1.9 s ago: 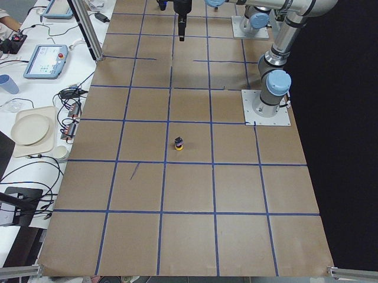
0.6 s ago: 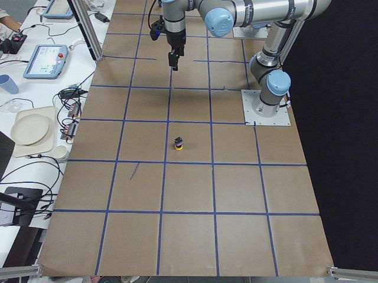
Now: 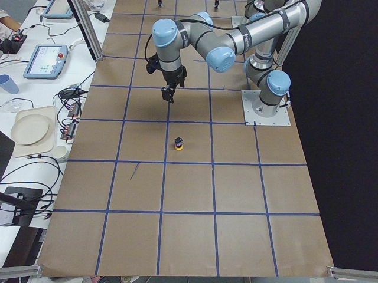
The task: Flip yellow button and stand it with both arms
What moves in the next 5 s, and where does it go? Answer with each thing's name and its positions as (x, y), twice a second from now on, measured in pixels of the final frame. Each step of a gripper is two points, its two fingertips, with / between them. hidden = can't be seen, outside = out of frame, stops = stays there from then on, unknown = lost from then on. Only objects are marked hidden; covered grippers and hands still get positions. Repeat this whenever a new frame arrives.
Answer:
yellow and black push button: (178, 143) (178, 143) (178, 143) (178, 143) (178, 143) (178, 143) (178, 143) (175, 137) (171, 129) (169, 125) hidden
robot's left gripper: (173, 102)/(182, 88) (171, 127)/(184, 116) (173, 140)/(186, 129) (177, 144)/(189, 133) (177, 146)/(189, 136) (176, 146)/(187, 137) (176, 146)/(187, 137) (177, 146)/(186, 138) (173, 141)/(179, 137) (168, 110)/(174, 105) (169, 60)/(173, 54)

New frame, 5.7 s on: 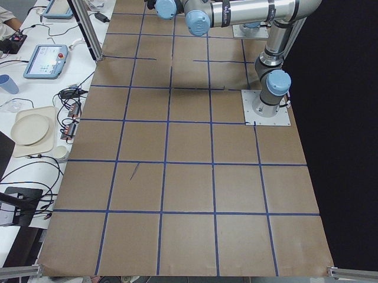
robot's left gripper: (172, 8)/outside outside outside outside outside outside outside outside outside outside outside

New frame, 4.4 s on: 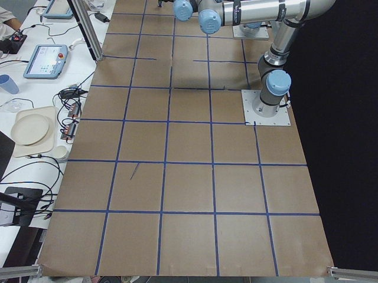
robot's left gripper: outside outside (183, 19)/outside (180, 40)/(180, 24) (175, 52)/(178, 40) (168, 48)/(172, 37) (173, 44)/(176, 32) (174, 47)/(177, 36) stops
robot's right gripper: outside outside outside outside outside outside outside outside outside (191, 1)/outside (193, 1)/(188, 1)

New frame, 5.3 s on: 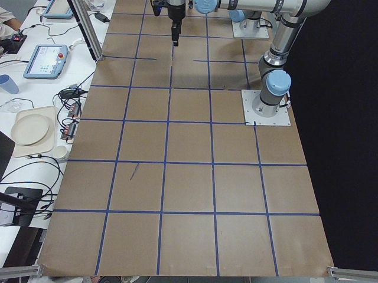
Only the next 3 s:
robot's right gripper: (193, 2)/(188, 1) (195, 2)/(187, 1) outside outside outside outside outside

